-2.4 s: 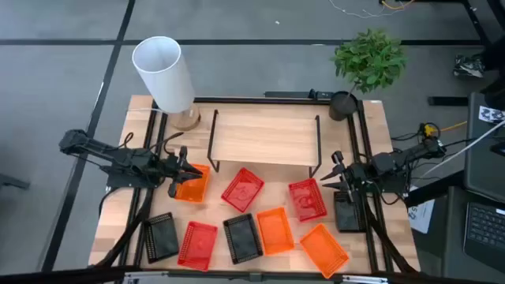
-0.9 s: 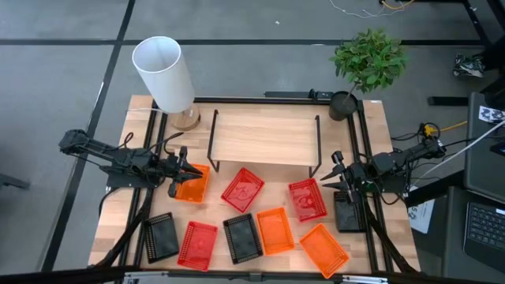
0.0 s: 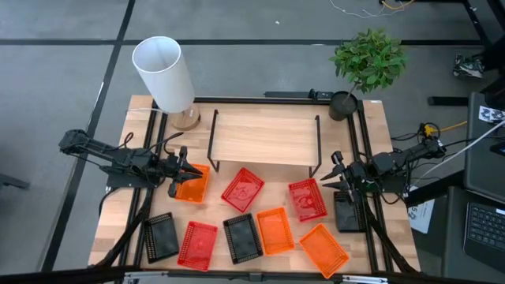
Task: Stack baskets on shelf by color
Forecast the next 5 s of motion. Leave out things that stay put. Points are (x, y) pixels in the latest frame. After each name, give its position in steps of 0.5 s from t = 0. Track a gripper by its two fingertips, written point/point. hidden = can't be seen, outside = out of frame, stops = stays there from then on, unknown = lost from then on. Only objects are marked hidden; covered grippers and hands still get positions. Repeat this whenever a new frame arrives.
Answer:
robot's left gripper: (203, 174)/(203, 176) (203, 174)/(203, 176) (202, 170)/(202, 171) (202, 166)/(202, 167) stops
robot's right gripper: (322, 185)/(320, 180) (332, 167)/(329, 164) (362, 159)/(357, 155) (329, 173)/(328, 170) (346, 218)/(348, 214) (356, 230)/(357, 225) (353, 233)/(353, 228) (351, 236)/(352, 230) (348, 239)/(348, 234) (345, 236)/(344, 231) (345, 236)/(345, 230)

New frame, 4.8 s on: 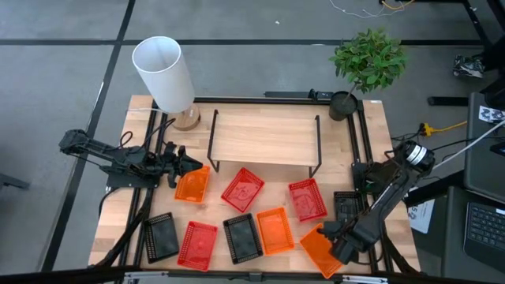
black plastic basket: (350, 211) (355, 211) (333, 198) (296, 152) (292, 131) (300, 137) (301, 141) stops
robot's left gripper: (203, 165)/(202, 166) (203, 165)/(202, 166) (203, 165)/(202, 166) (203, 165)/(202, 166) (203, 165)/(202, 166) (203, 165)/(202, 166) (203, 165)/(202, 166) (203, 165)/(202, 166) (192, 177)/(190, 179) (181, 197)/(179, 202) (189, 197)/(187, 204)
robot's right gripper: (344, 235)/(344, 230) (349, 233)/(349, 233) (337, 231)/(337, 231) (281, 156)/(281, 156) (291, 151)/(291, 151) (298, 160)/(298, 160) (297, 164)/(298, 157) (284, 168)/(288, 161) (297, 210)/(300, 202) (302, 211)/(308, 203) (310, 220)/(316, 213)

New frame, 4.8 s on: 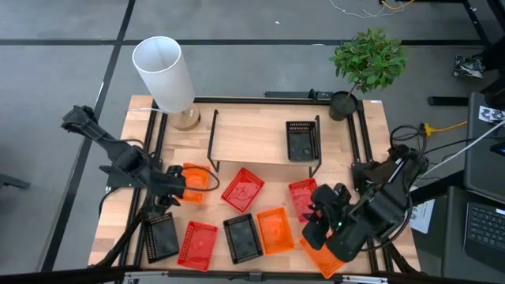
orange plastic basket: (192, 183) (188, 183) (184, 184) (185, 177) (205, 142) (218, 136) (228, 137) (233, 137) stops
robot's left gripper: (184, 200)/(182, 206) (190, 199)/(188, 205) (193, 200)/(192, 206) (176, 202)/(176, 202) (208, 162)/(208, 162) (230, 155)/(230, 155) (233, 158)/(233, 158) (233, 155)/(233, 155) (228, 153)/(228, 156) (229, 149)/(230, 153) (209, 192)/(209, 196)
robot's right gripper: (304, 215)/(309, 208) (313, 226)/(319, 221) (313, 226)/(320, 221) (313, 227)/(320, 221) (312, 225)/(319, 219) (309, 226)/(316, 220) stops

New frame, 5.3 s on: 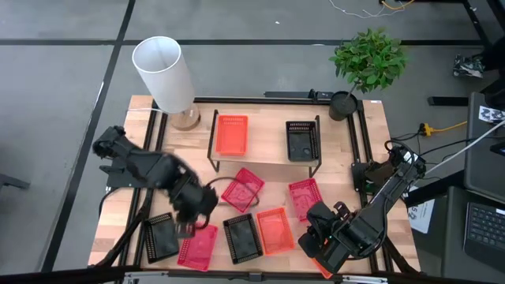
orange plastic basket: (275, 230) (275, 230) (275, 230) (275, 230) (275, 230) (275, 230) (279, 232) (260, 201) (232, 153) (234, 126) (235, 128)
red plastic basket: (308, 200) (308, 200) (308, 200) (308, 200) (308, 200) (308, 200) (317, 198) (323, 197) stops
robot's left gripper: (195, 217)/(195, 221) (196, 224)/(196, 229) (195, 229)/(195, 234) (172, 259)/(172, 264) (182, 264)/(182, 268) (185, 261)/(186, 266) (186, 261)/(186, 266) (188, 260)/(189, 264) (191, 258)/(191, 263) stops
robot's right gripper: (308, 228)/(314, 222) (308, 234)/(312, 226) (276, 261)/(278, 251) (271, 274)/(273, 265) (279, 261)/(279, 251) (280, 257)/(280, 248) (282, 257)/(282, 256) (260, 249)/(260, 249) (216, 174)/(216, 174) (232, 147)/(232, 146) (231, 151)/(231, 151)

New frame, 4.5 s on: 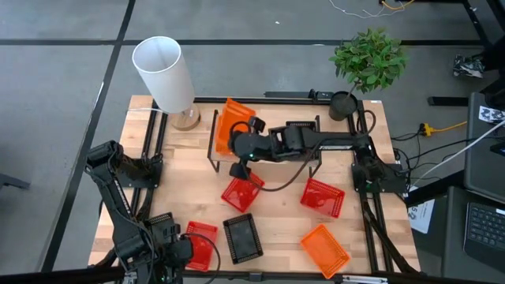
orange plastic basket: (234, 126) (235, 128) (236, 130) (233, 133) stops
orange plastic basket: (325, 251) (325, 251) (325, 251) (325, 251) (325, 251) (325, 251) (325, 251) (325, 251) (325, 251) (325, 251) (319, 241)
robot's right gripper: (232, 147)/(232, 146) (231, 151)/(231, 151) (233, 150)/(233, 148) (233, 147)/(234, 142) (226, 152)/(228, 142) (226, 146)/(228, 137) (224, 151)/(226, 142) (225, 157)/(228, 148) (286, 229)/(290, 219) (327, 272)/(334, 265) (309, 257)/(316, 252)

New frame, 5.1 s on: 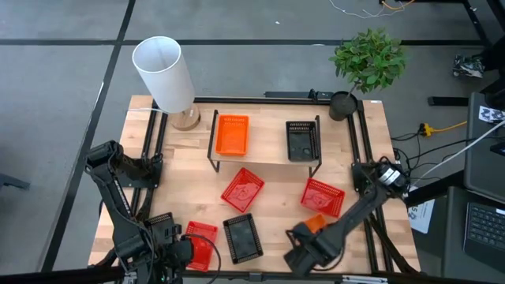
orange plastic basket: (317, 238) (285, 243) (284, 242) (274, 234) (269, 230) stops
robot's left gripper: (192, 259)/(193, 263) (194, 257)/(194, 262) (194, 257)/(194, 262) (199, 253)/(200, 257) (200, 252)/(200, 257) (200, 252)/(200, 257) (239, 265)/(239, 270) (268, 254)/(267, 262) (268, 245)/(268, 253) (265, 246)/(265, 254) (262, 248)/(262, 252)
robot's right gripper: (300, 253)/(307, 248) (263, 243)/(269, 236) (291, 281)/(296, 274) (297, 240)/(304, 236) (284, 225)/(291, 219) (271, 249)/(274, 239) (299, 250)/(305, 245) (321, 274)/(327, 270) (334, 282)/(341, 279) stops

